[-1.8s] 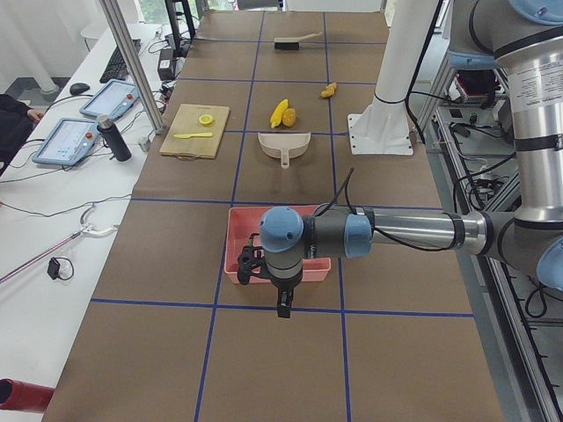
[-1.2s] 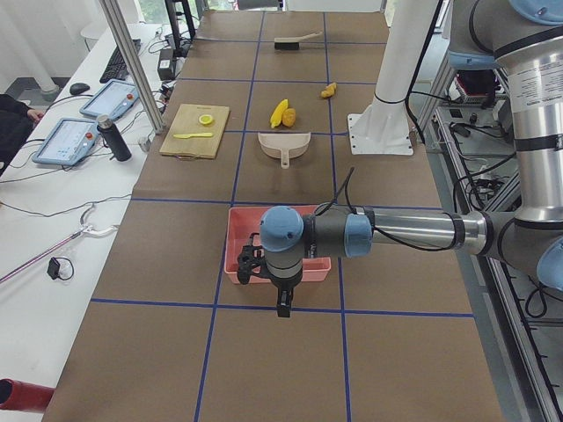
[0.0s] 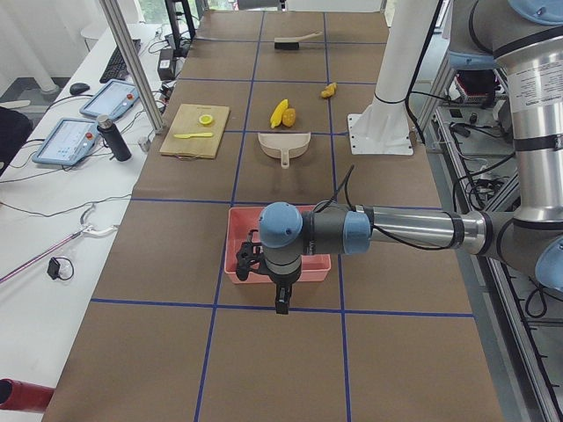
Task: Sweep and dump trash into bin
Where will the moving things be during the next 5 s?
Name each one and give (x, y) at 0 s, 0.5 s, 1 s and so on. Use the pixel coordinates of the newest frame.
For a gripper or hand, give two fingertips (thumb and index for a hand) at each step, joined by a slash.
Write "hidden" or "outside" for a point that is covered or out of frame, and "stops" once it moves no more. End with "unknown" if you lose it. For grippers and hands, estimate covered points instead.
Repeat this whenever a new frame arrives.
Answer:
human hand: outside outside outside outside outside outside (21, 114)/(19, 123) (29, 115)/(28, 123) (37, 115)/(38, 122) stops
robot's left gripper: (283, 306)/(288, 274) (277, 301)/(283, 269) (254, 272)/(265, 244) (233, 206)/(249, 186) (234, 166)/(252, 151) (234, 151)/(255, 140) (238, 140)/(262, 135) (248, 145)/(272, 144) (260, 141)/(282, 142) (264, 145)/(285, 146) (263, 138)/(285, 139)
robot's right gripper: (288, 10)/(289, 3) (289, 11)/(290, 3) (289, 11)/(290, 4) (290, 10)/(290, 3) (291, 11)/(292, 3) (292, 11)/(293, 4) (303, 16)/(305, 9) (315, 29)/(316, 23) (319, 36)/(319, 29) (320, 39)/(320, 32) (319, 40)/(319, 35)

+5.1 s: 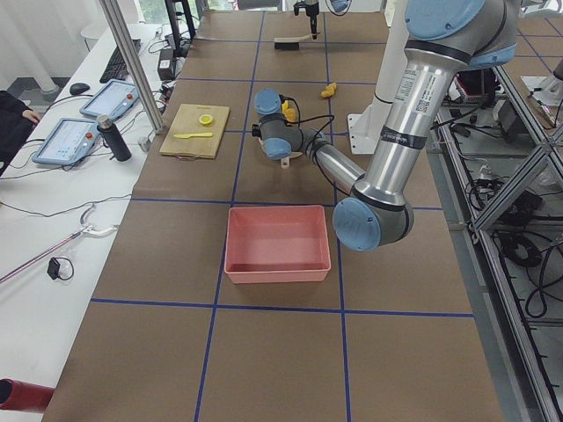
hand brush with black bristles: (293, 41) (294, 41) (295, 41) (300, 46) (308, 55) (320, 61) (335, 65) (340, 72) (340, 80) (335, 82) (330, 83)
robot's left gripper: (264, 141)/(286, 141) (265, 156)/(286, 156) (271, 154)/(291, 152) stops
robot's right gripper: (319, 40)/(319, 36) (318, 41)/(318, 39) (320, 40)/(320, 38) (324, 47)/(326, 46) (333, 58)/(335, 57) (350, 61)/(352, 59) (363, 65)/(365, 63) (365, 73)/(368, 70) (363, 82)/(366, 79) (357, 90)/(360, 87) (348, 95)/(351, 92)

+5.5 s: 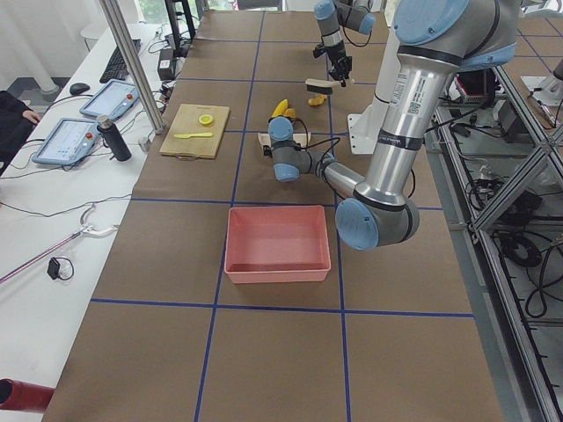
hand brush with black bristles: (325, 85) (328, 86) (332, 86) (333, 88) (329, 95) (324, 102) (319, 104) (314, 96) (309, 82) (310, 88) (309, 95)
yellow ginger root: (318, 99) (318, 99) (318, 99) (316, 100) (310, 104) (303, 108) (299, 110) stops
robot's right gripper: (348, 88)/(351, 85) (355, 87)/(358, 83) (358, 90)/(361, 86) (356, 98)/(359, 95) (351, 107)/(354, 103) (347, 111)/(350, 107) (343, 111)/(346, 107) (336, 96)/(339, 92) (337, 87)/(338, 84) (341, 93)/(342, 89) (338, 99)/(339, 95)

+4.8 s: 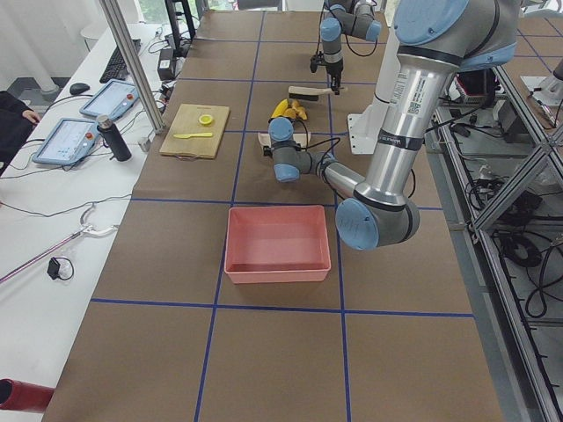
hand brush with black bristles: (311, 92) (306, 100) (302, 108) (299, 115) (297, 110) (294, 99) (291, 90) (285, 89) (280, 95) (276, 103) (275, 111)
yellow corn cob: (279, 113) (277, 113) (274, 114) (270, 115) (269, 115) (269, 115) (269, 115) (269, 115) (269, 118) (268, 121) (266, 130)
yellow ginger root: (298, 110) (301, 112) (299, 119) (297, 126) stops
robot's right gripper: (340, 97)/(341, 93) (335, 104)/(336, 100) (331, 113)/(332, 109) (328, 122)/(329, 118) (326, 127)/(327, 124) (320, 116)/(322, 112) (321, 91)/(322, 87) (315, 90)/(316, 86) (309, 98)/(310, 94) (305, 106)/(306, 102) (307, 112)/(307, 108)

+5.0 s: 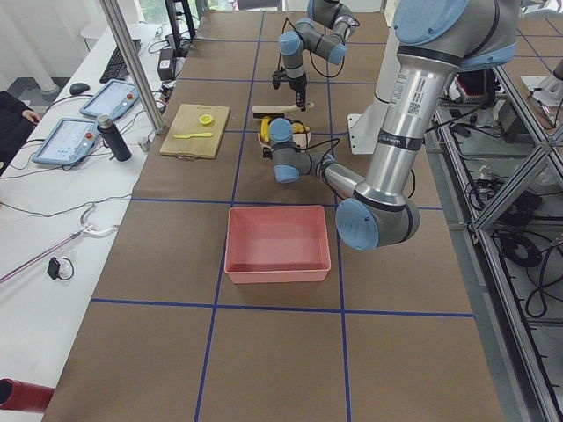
hand brush with black bristles: (275, 111) (277, 116) (274, 113) (273, 108) (279, 114) (286, 119) (289, 121) (287, 119) (284, 101) (280, 79) (276, 57)
robot's right gripper: (307, 112)/(307, 108) (307, 119)/(308, 115) (306, 116)/(307, 111) (306, 105)/(307, 101) (316, 111)/(316, 107) (319, 121)/(320, 117) (321, 125)/(321, 121) (319, 122)/(319, 117) (319, 100)/(319, 96) (307, 73)/(307, 69) (305, 54)/(305, 50)

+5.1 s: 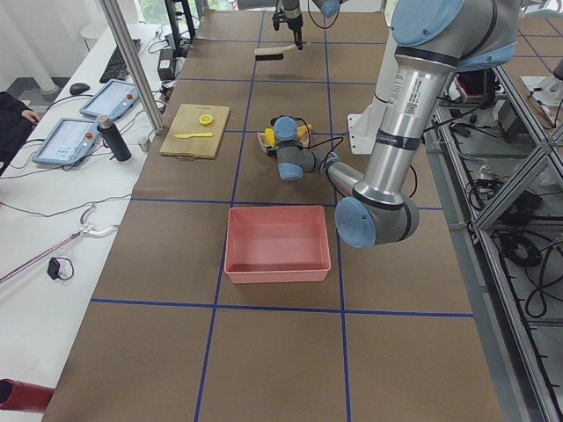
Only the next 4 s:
hand brush with black bristles: (275, 53) (280, 45) (285, 37) (288, 39) stops
robot's right gripper: (305, 51)/(305, 47) (308, 41)/(308, 38) (313, 36)/(313, 34) (317, 40)/(316, 38) (318, 40)/(318, 38) (317, 40)/(317, 36) (317, 40)/(316, 33) (317, 40)/(317, 35) (317, 40)/(317, 38)

